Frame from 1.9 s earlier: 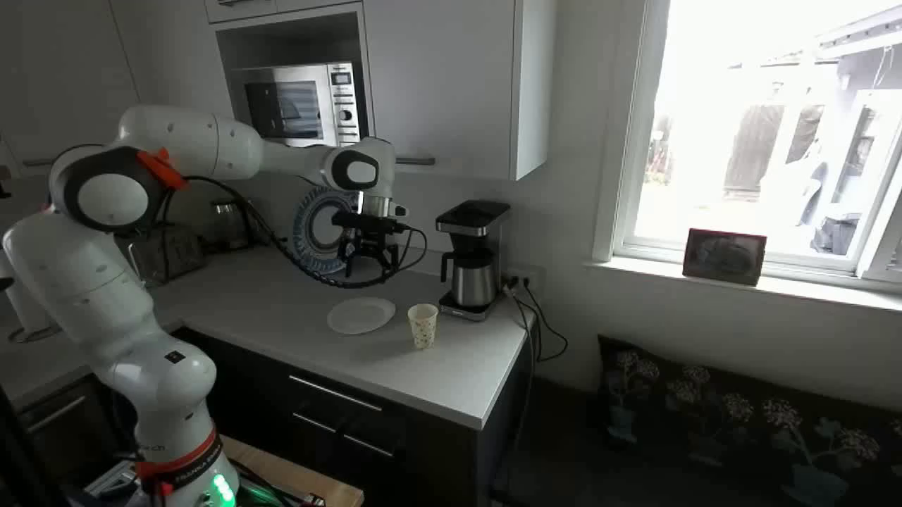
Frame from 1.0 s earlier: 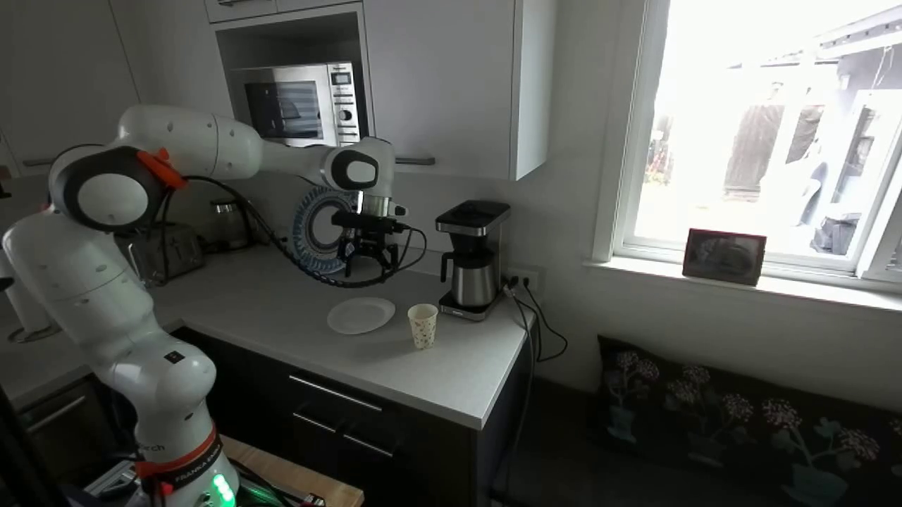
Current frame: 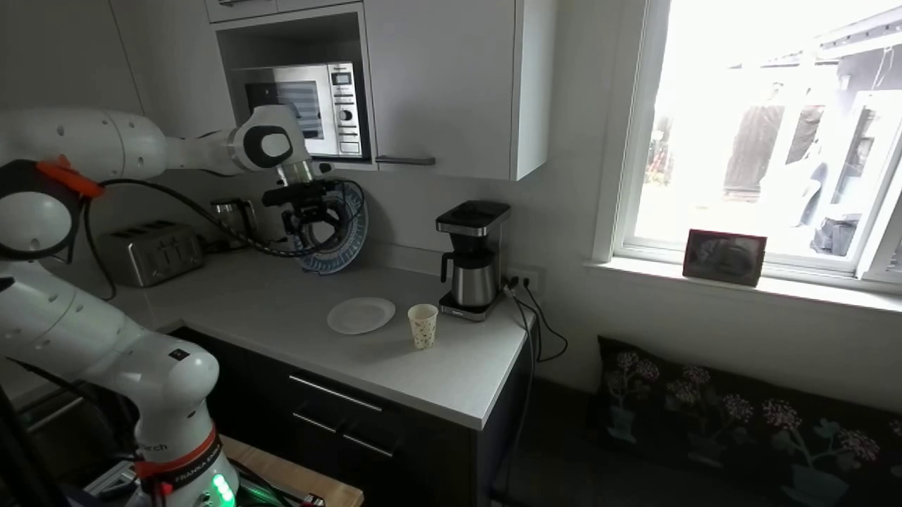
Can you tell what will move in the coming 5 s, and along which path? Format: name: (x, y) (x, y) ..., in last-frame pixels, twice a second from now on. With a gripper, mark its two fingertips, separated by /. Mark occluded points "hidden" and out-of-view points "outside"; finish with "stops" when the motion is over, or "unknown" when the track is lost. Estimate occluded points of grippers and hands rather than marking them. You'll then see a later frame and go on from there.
gripper: (341, 240)/(310, 248) (346, 234)/(316, 245) (353, 210)/(328, 230) (346, 176)/(329, 202) (347, 174)/(329, 200) (344, 153)/(334, 179) (340, 154)/(338, 163) (341, 153)/(341, 153) stops

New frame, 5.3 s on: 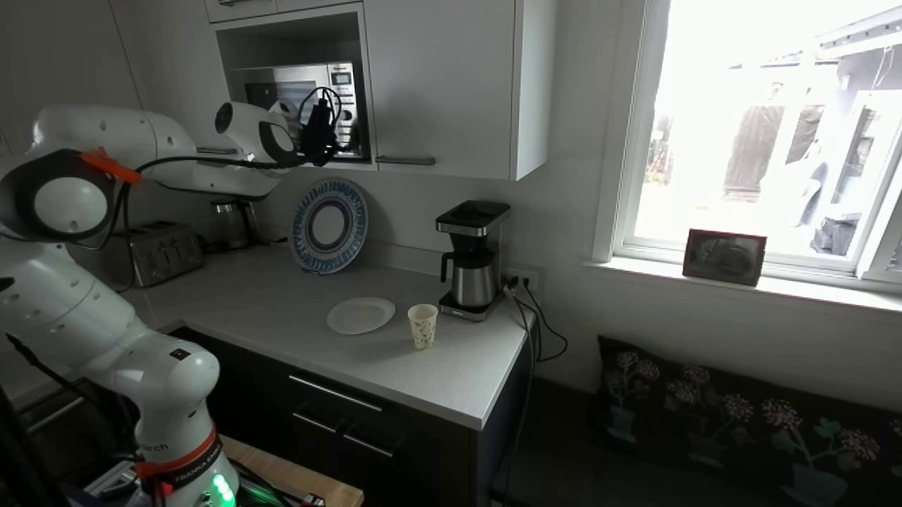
gripper: (343, 150)/(343, 151) (348, 149)/(348, 149) (348, 146)/(348, 146) (350, 148)/(350, 149) (350, 147)/(350, 147) (352, 147)/(352, 147) (353, 147)/(353, 148) (353, 147)/(353, 148) (347, 146)/(345, 157) (332, 135)/(325, 162) (333, 134)/(321, 162)

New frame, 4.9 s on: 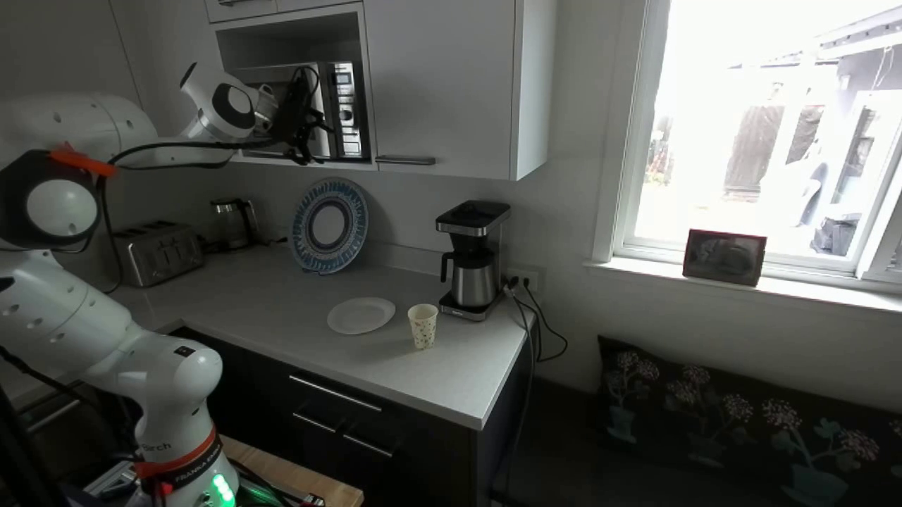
gripper: (332, 133)/(324, 162) (332, 140)/(312, 164) (332, 129)/(311, 151) (333, 124)/(311, 143) (331, 126)/(308, 142) (322, 128)/(297, 143) (304, 129)/(276, 145) (293, 126)/(264, 143) (293, 125)/(264, 142) (299, 114)/(270, 131) (294, 113)/(263, 126)

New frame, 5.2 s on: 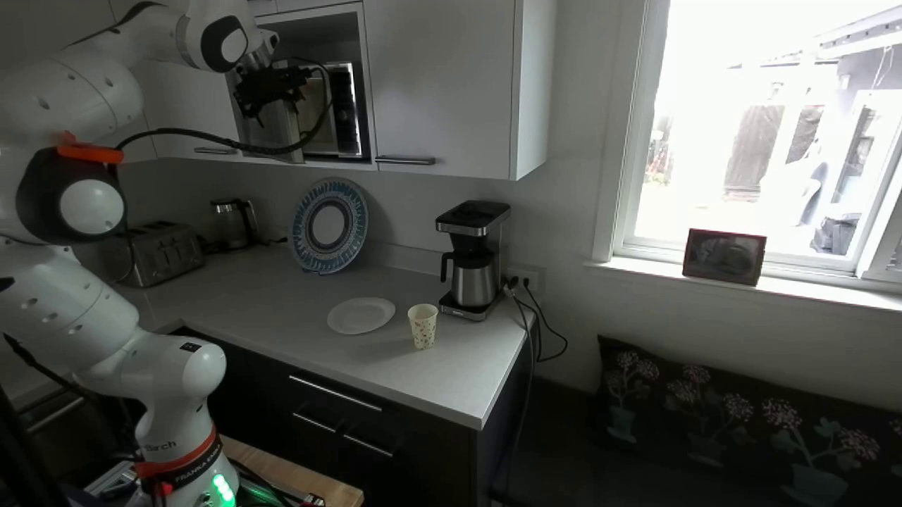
microwave door: (266, 113) (269, 113) (269, 113) (264, 113) (256, 113) (248, 113) (244, 113) (243, 113) (238, 113) (231, 112) (226, 111)
gripper: (297, 114)/(266, 127) (301, 114)/(271, 127) (308, 117)/(278, 129) (305, 115)/(275, 127) (291, 114)/(258, 122) (258, 116)/(220, 119) (256, 108)/(218, 113) (254, 101)/(216, 106) (241, 102)/(200, 102) (227, 108)/(184, 105) (273, 132)/(234, 131)

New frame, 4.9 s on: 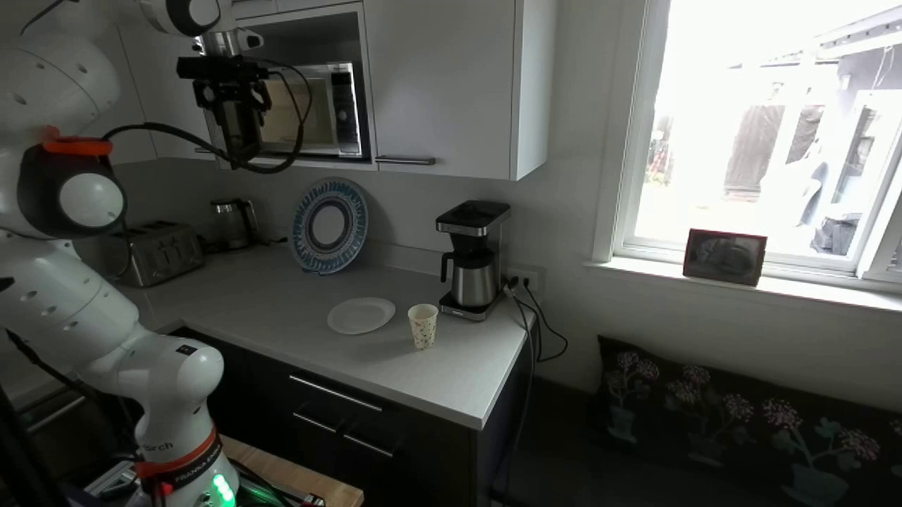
gripper: (264, 126)/(225, 126) (290, 146)/(252, 140) (319, 173)/(282, 164) (337, 205)/(301, 196) (340, 214)/(305, 205) (338, 219)/(304, 207) (350, 252)/(323, 233) (352, 276)/(331, 254) (353, 288)/(336, 265) stops

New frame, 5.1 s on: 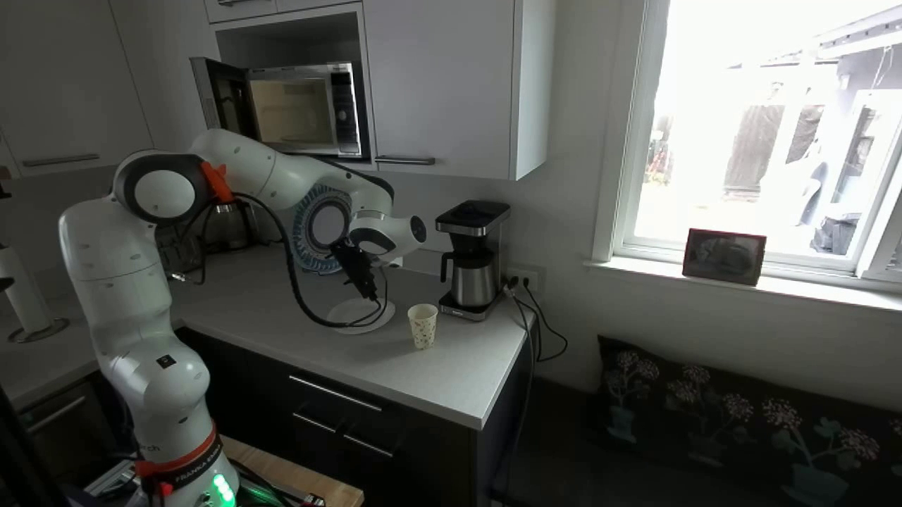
gripper: (345, 284)/(328, 261) (318, 265)/(294, 245) (320, 263)/(294, 244) (352, 292)/(329, 272) (353, 305)/(332, 284) (359, 310)/(340, 288) (370, 325)/(356, 301) (373, 334)/(363, 310) (375, 337)/(365, 313) (376, 335)/(366, 315) (375, 331)/(369, 321)

